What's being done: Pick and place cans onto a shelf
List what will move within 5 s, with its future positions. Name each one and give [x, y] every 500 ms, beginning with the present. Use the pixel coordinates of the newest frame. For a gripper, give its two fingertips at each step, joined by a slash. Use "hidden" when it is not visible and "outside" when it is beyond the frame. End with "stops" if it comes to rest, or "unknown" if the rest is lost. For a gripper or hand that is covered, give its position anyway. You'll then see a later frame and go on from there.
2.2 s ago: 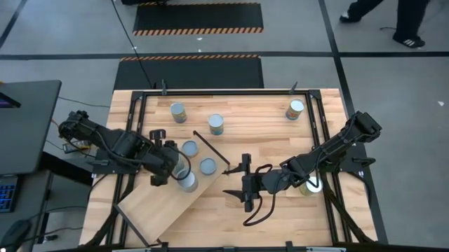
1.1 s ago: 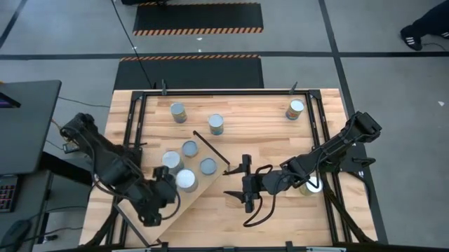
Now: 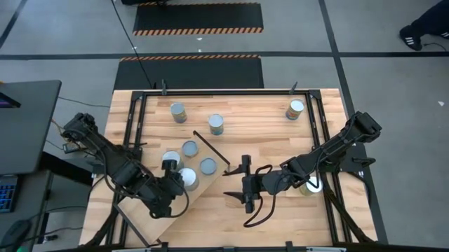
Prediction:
robot's left gripper: [184, 189]/[184, 191] [191, 193]/[191, 195] [211, 177]/[211, 179] [213, 168]/[213, 170] [196, 166]/[196, 168] [196, 166]/[197, 168] [196, 166]/[197, 168] [197, 166]/[197, 168] [197, 166]/[197, 168] [201, 168]/[201, 169] [203, 168]/[203, 170]
robot's right gripper: [224, 193]/[223, 176] [239, 195]/[236, 178] [286, 190]/[284, 170] [309, 192]/[315, 174] [308, 186]/[316, 170] [306, 187]/[314, 170] [307, 192]/[314, 176] [303, 199]/[303, 180] [304, 198]/[295, 183] [313, 189]/[300, 177] [324, 192]/[309, 183]

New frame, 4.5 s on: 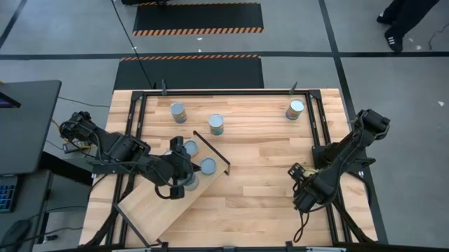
green-labelled can: [311, 178] [313, 179] [313, 180] [307, 182] [277, 193] [237, 206] [231, 210] stops
robot's left gripper: [201, 168]/[201, 169] [203, 168]/[203, 170] [209, 170]/[209, 171] [210, 175]/[210, 177] [207, 194]/[206, 196] [208, 215]/[208, 217] [223, 210]/[220, 219] [231, 209]/[227, 228] [232, 210]/[232, 229] [235, 209]/[235, 230] [235, 210]/[237, 231]
robot's right gripper: [313, 189]/[300, 177] [324, 192]/[309, 183] [317, 195]/[303, 186] [313, 193]/[300, 183] [269, 215]/[260, 200] [233, 219]/[227, 203] [228, 222]/[222, 206] [232, 225]/[224, 205] [250, 221]/[243, 200] [254, 219]/[249, 198] [254, 219]/[249, 198]

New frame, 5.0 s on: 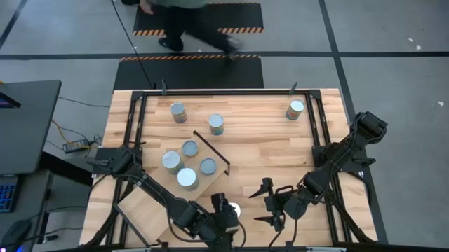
green-labelled can: [232, 210] [232, 210] [232, 210] [232, 210] [232, 210] [232, 210] [232, 210] [232, 209] [224, 210] [210, 213] [191, 215]
robot's left gripper: [235, 210]/[237, 231] [232, 214]/[234, 231] [229, 207]/[234, 227] [228, 204]/[232, 223] [230, 193]/[235, 214] [231, 204]/[236, 223] [229, 199]/[234, 218] [230, 197]/[235, 215] [231, 197]/[237, 214] [229, 205]/[233, 222] [184, 207]/[189, 226]

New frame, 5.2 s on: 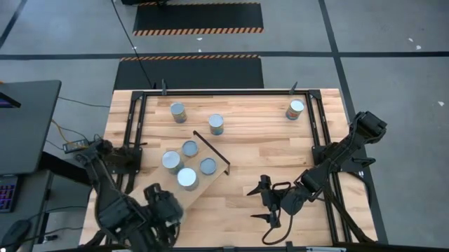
green-labelled can: [175, 213] [159, 189] [156, 181] stops
robot's left gripper: [173, 203]/[179, 222] [153, 182]/[160, 199] [152, 172]/[159, 187] [149, 171]/[157, 187] [154, 164]/[161, 182] [167, 123]/[178, 142] [170, 94]/[184, 110] [155, 73]/[171, 84] [170, 91]/[184, 98] [176, 106]/[190, 111] [169, 103]/[184, 103]
robot's right gripper: [251, 216]/[247, 196] [248, 217]/[245, 196] [245, 215]/[243, 194] [244, 213]/[242, 192] [244, 213]/[242, 192] [246, 171]/[250, 154] [248, 139]/[256, 125] [248, 144]/[253, 129] [248, 153]/[252, 138] [248, 143]/[251, 128] [254, 114]/[261, 101]

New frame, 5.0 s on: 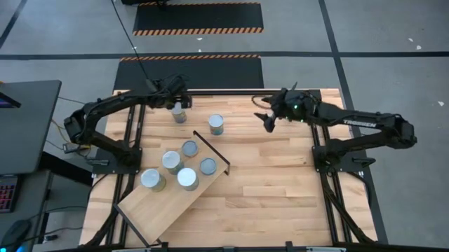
yellow and red labelled can: [178, 113] [178, 113] [178, 113] [178, 113] [180, 112] [181, 112] [181, 112] [183, 111] [185, 110] [185, 104] [185, 113]
robot's left gripper: [169, 103]/[184, 103] [174, 103]/[189, 99] [170, 105]/[185, 101] [170, 109]/[185, 106] [170, 109]/[185, 105] [174, 106]/[188, 102] [174, 107]/[188, 104] [175, 109]/[190, 107] [177, 110]/[190, 109] [176, 96]/[190, 99] [181, 100]/[190, 110]
robot's right gripper: [254, 114]/[261, 101] [253, 107]/[262, 96] [257, 96]/[266, 85] [259, 88]/[268, 79] [260, 87]/[270, 77] [260, 86]/[270, 78] [260, 86]/[270, 78] [260, 86]/[270, 78] [260, 87]/[269, 79] [256, 99]/[263, 87] [254, 98]/[262, 86]

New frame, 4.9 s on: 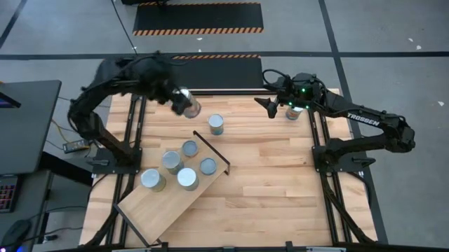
yellow and red labelled can: [188, 104] [175, 146] [174, 195] [171, 210] [173, 202] stops
robot's left gripper: [180, 96]/[191, 104] [172, 137]/[173, 151] [172, 193]/[176, 210] [171, 202]/[175, 223] [171, 195]/[175, 215] [169, 191]/[172, 211] [170, 190]/[173, 209] [173, 192]/[177, 211] stops
robot's right gripper: [254, 99]/[261, 87] [252, 101]/[260, 90] [251, 106]/[258, 95] [251, 106]/[258, 95] [250, 108]/[257, 98] [249, 109]/[256, 100] [249, 113]/[255, 104] [248, 117]/[253, 107] stops

